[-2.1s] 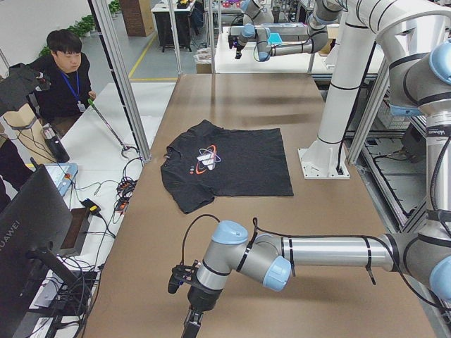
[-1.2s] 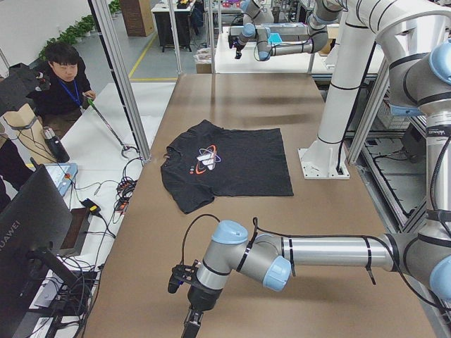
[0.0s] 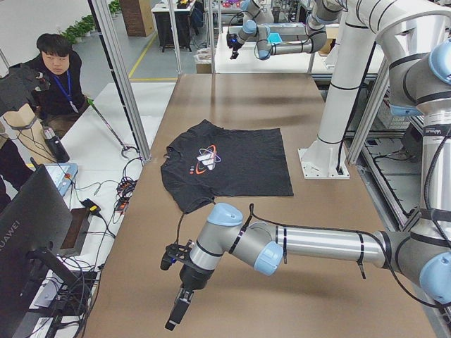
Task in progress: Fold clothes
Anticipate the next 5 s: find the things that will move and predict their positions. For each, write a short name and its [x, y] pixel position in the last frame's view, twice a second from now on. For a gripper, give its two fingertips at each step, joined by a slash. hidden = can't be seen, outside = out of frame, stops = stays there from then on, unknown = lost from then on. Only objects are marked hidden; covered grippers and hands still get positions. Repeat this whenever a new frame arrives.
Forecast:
left gripper: [166, 327]/[172, 330] [163, 325]/[169, 329] [159, 315]/[164, 319] [152, 290]/[157, 293] [149, 261]/[154, 264] [162, 219]/[167, 223] [169, 217]/[174, 221] [176, 216]/[180, 219] [180, 206]/[183, 208] [183, 195]/[185, 197] [186, 185]/[188, 186]
right gripper: [230, 58]/[235, 59] [231, 58]/[235, 59] [229, 59]/[234, 60] [224, 62]/[228, 62] [218, 68]/[222, 69] [212, 92]/[215, 93] [213, 95]/[216, 96] [213, 99]/[216, 100] stops

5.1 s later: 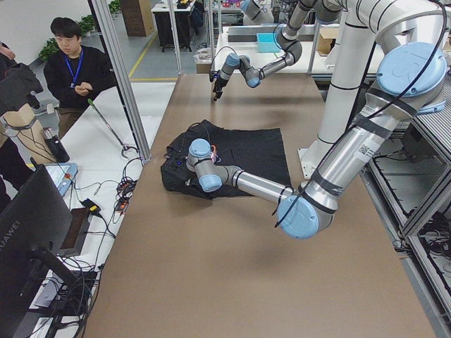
left gripper: [186, 183]/[188, 184] [193, 166]/[195, 167] [202, 160]/[204, 161] [208, 156]/[210, 157] [208, 154]/[211, 157] [208, 153]/[211, 156] [208, 154]/[211, 157] [208, 155]/[211, 158] [207, 156]/[211, 159] [203, 157]/[206, 160] [198, 158]/[202, 160]
right gripper: [214, 100]/[216, 101] [214, 100]/[216, 101] [214, 101]/[217, 102] [212, 104]/[215, 105] [208, 110]/[211, 111] [203, 116]/[207, 117] [200, 119]/[203, 120] [201, 121]/[204, 122] [202, 123]/[204, 124] [198, 126]/[200, 127] [194, 130]/[197, 130]

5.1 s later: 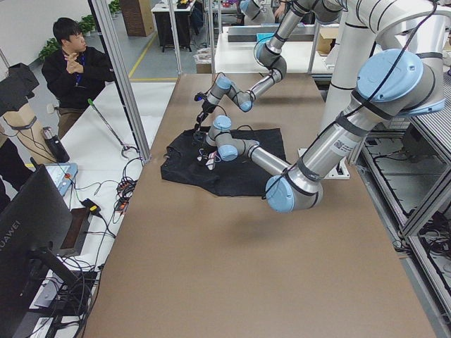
left gripper: [197, 158]/[201, 161] [197, 158]/[200, 161] [204, 160]/[207, 163] [224, 166]/[228, 169] [248, 173]/[253, 175] [276, 180]/[282, 182] [290, 187]/[296, 189] [292, 194]/[298, 197] stops
right gripper: [194, 130]/[196, 131] [198, 137]/[200, 137] [208, 139]/[211, 140] [230, 133]/[233, 134] [249, 129]/[252, 130] [264, 127]/[267, 128] [271, 126]/[273, 127] stops

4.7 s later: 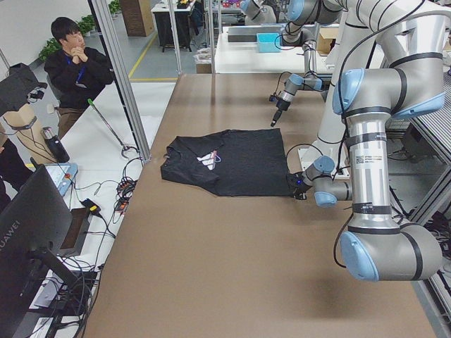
black T-shirt: [229, 163] [229, 163] [229, 163] [229, 163] [229, 163] [228, 161] [226, 160] [225, 158] [238, 160] [254, 162] [258, 163]
left gripper: [292, 196]/[297, 198] [292, 195]/[296, 197] [292, 195]/[295, 197] [292, 194]/[294, 196] [292, 194]/[294, 196] [288, 184]/[290, 185] [282, 170]/[284, 171] [276, 156]/[278, 157] [288, 153]/[290, 153] [301, 150]/[303, 151] [297, 152]/[299, 153]
right gripper: [271, 125]/[273, 127] [272, 126]/[275, 127] [274, 127]/[277, 128] [275, 127]/[278, 129] [277, 129]/[279, 129] [276, 125]/[278, 125] [273, 119]/[275, 120] [270, 113]/[272, 114] [283, 109]/[285, 109] [297, 104]/[299, 105] [294, 103]/[296, 104]

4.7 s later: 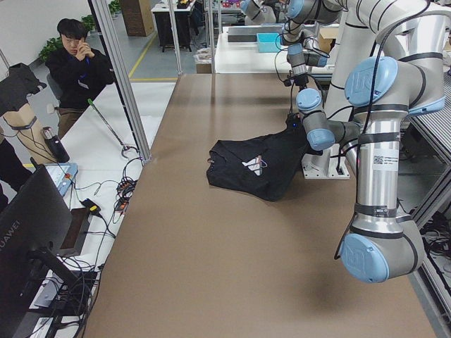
black T-shirt: [261, 163] [256, 164] [252, 165] [247, 166] [245, 167] [242, 168] [240, 168] stops
left gripper: [307, 149]/[309, 150] [289, 154]/[291, 155] [270, 159]/[272, 160] [252, 164]/[254, 164] [238, 177]/[240, 178] [225, 190]/[227, 191] [220, 193]/[223, 193] [215, 195]/[220, 196] [228, 198]/[233, 199] [242, 202]/[247, 203] [257, 205]/[262, 206]
right gripper: [303, 102]/[305, 103] [286, 105]/[288, 105] [270, 107]/[272, 108] [253, 110]/[255, 110] [243, 118]/[245, 119] [233, 127]/[235, 127] [230, 126]/[232, 126] [227, 125]/[229, 125] stops

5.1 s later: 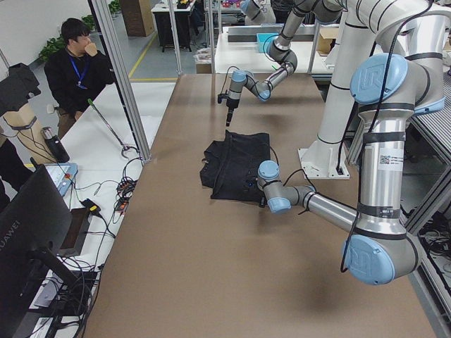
black T-shirt: [237, 168] [237, 168] [236, 168] [233, 168] [227, 168] [220, 166] [213, 166] [208, 168] [204, 170] stops
left gripper: [259, 206]/[264, 207] [262, 205]/[265, 206] [262, 204]/[264, 205] [244, 202]/[247, 203] [222, 197]/[224, 198] [194, 189]/[196, 189] [171, 184]/[174, 185] [159, 187]/[163, 189] [150, 189]/[155, 193] [152, 190]/[157, 194] [153, 192]/[158, 195]
right gripper: [226, 126]/[229, 127] [226, 126]/[229, 127] [226, 126]/[229, 127] [226, 126]/[229, 127] [226, 126]/[229, 127] [226, 126]/[229, 127] [226, 127]/[229, 127] [226, 128]/[229, 129] [225, 131]/[229, 131] [221, 138]/[228, 136] [220, 141]/[226, 140]

